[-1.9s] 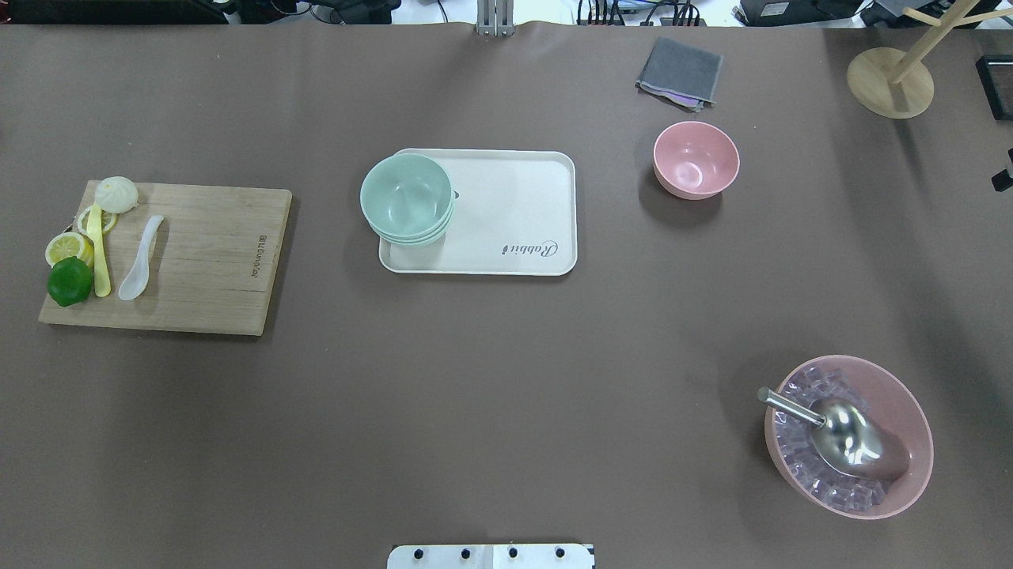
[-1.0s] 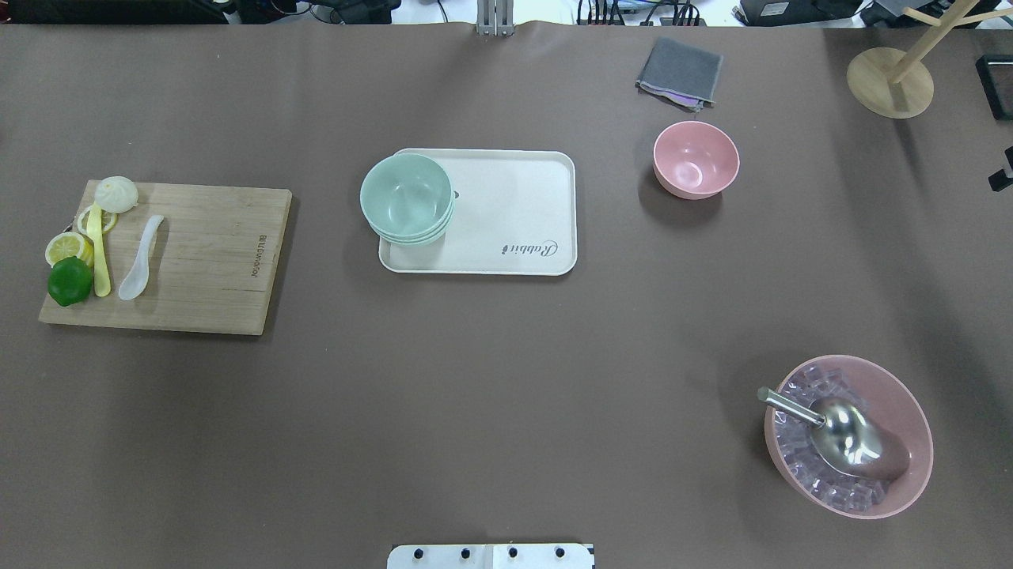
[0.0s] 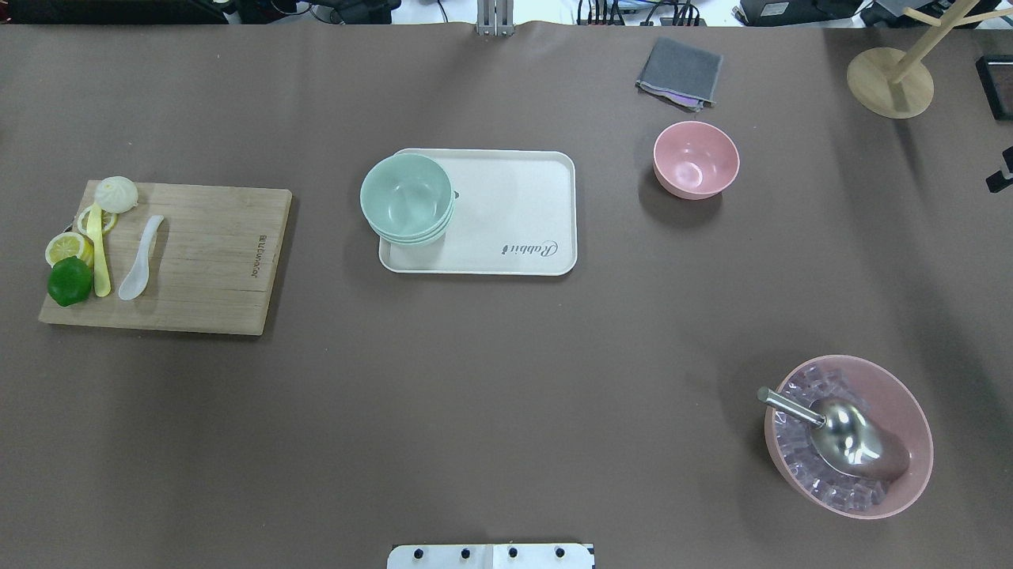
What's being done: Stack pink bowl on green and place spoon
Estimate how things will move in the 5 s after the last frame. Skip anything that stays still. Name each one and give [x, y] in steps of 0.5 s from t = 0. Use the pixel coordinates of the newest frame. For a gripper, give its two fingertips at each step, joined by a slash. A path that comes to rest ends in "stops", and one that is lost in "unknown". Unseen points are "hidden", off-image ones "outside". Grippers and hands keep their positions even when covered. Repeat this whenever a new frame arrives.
robot's left gripper: outside outside outside outside outside outside outside outside outside/[1, 108] outside/[2, 108] outside/[32, 109]
robot's right gripper: [993, 188]/outside [992, 188]/outside [991, 189]/outside [983, 175]/outside [894, 144]/[952, 146] [780, 143]/[832, 146] [727, 152]/[775, 154] [706, 164]/[747, 168] [718, 164]/[743, 167] [731, 169]/[736, 170] [717, 149]/[719, 150]

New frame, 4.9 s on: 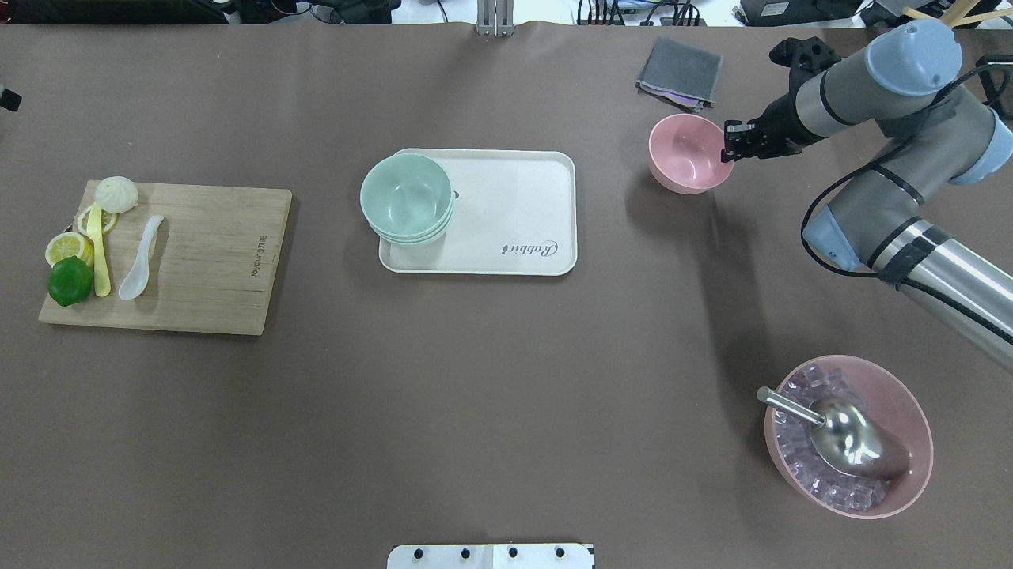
small pink bowl: [690, 153] [659, 115] [629, 85] [615, 79] [606, 75] [602, 74] [598, 73] [599, 73] [595, 76] [580, 81] [540, 96]
robot's left gripper: outside/[16, 106] [36, 145]/[93, 144] [70, 194]/[128, 197] [91, 218]/[143, 220] [114, 232]/[160, 236] [122, 240]/[164, 244] [126, 241]/[159, 245] [132, 240]/[159, 243] [141, 242]/[159, 244] [147, 241]/[157, 242] [147, 222]/[157, 223]
robot's right gripper: [724, 157]/[726, 158] [693, 127]/[695, 127] [662, 101]/[664, 102] [648, 93]/[650, 94] [640, 92]/[642, 93] [636, 89]/[638, 90] [635, 89]/[637, 91] [636, 90]/[638, 91] [634, 91]/[636, 93] [619, 97]/[622, 98] [580, 111]/[583, 112]

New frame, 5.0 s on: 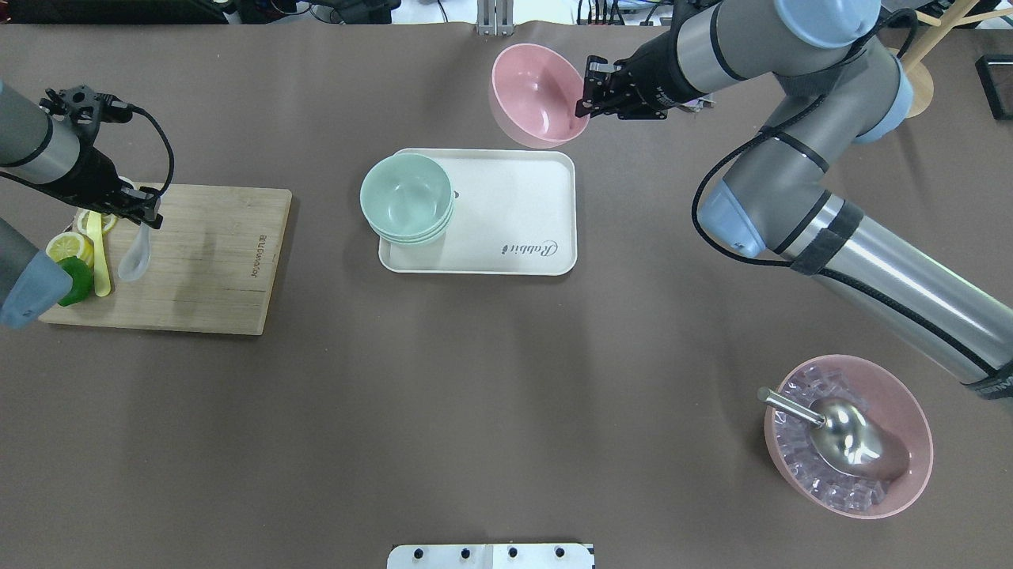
small pink bowl: [538, 96] [470, 123] [429, 140] [402, 155] [403, 166] [402, 171] [400, 172] [398, 178] [401, 187] stops
white soup spoon: [139, 242] [145, 235] [146, 234] [146, 234] [146, 234] [146, 236] [146, 236] [146, 236] [148, 234] [168, 221] [266, 177]
robot's left gripper: [147, 221]/[157, 222] [152, 212]/[162, 213] [153, 212]/[163, 213] [153, 213]/[163, 214] [153, 214]/[163, 215] [154, 215]/[164, 216] [154, 215]/[163, 216] [153, 215]/[163, 216] [154, 213]/[164, 214] [168, 204]/[178, 205] [268, 157]/[278, 155]
robot's right gripper: [578, 112]/[580, 113] [509, 137]/[512, 138] [460, 155]/[463, 156] [449, 170]/[452, 171] [449, 180]/[452, 180] [447, 183]/[450, 183] [445, 185]/[447, 185] [444, 185]/[447, 186] [428, 185]/[454, 194] [416, 175]/[470, 194] [455, 157]/[508, 176]

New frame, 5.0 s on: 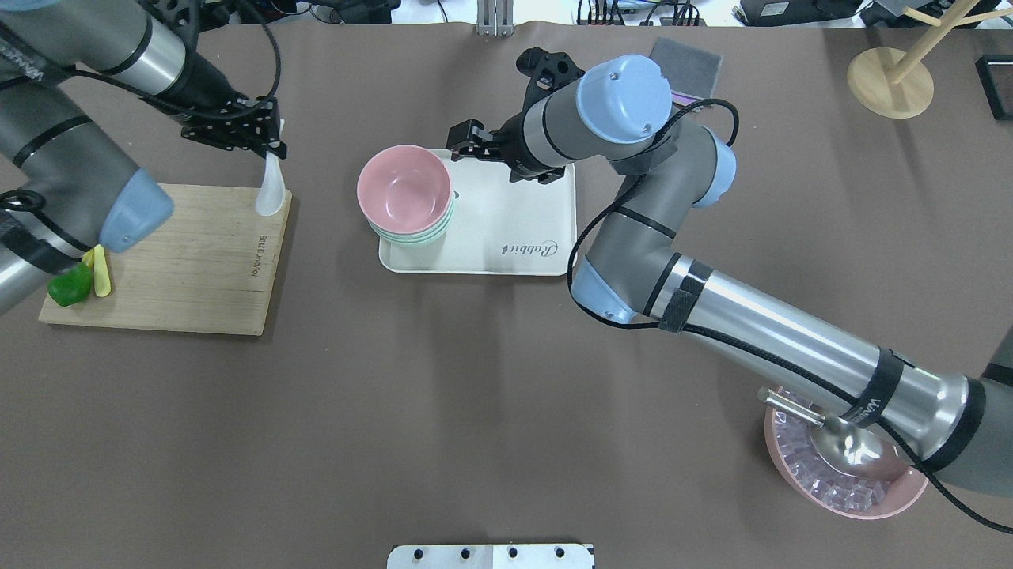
white soup spoon: [272, 174] [363, 167] [384, 175] [405, 180] stops
robot's left gripper: [275, 155]/[285, 153] [366, 143]/[376, 142] [383, 154]/[393, 153] [373, 151]/[416, 145] [280, 113]/[335, 101] [109, 83]/[171, 82] outside/[5, 114] outside outside outside outside
robot's right gripper: [459, 156]/[512, 175] [541, 146]/[591, 163] [553, 143]/[603, 159] [556, 141]/[606, 158] [655, 122]/[705, 141] [891, 139]/[952, 135] outside outside outside outside outside

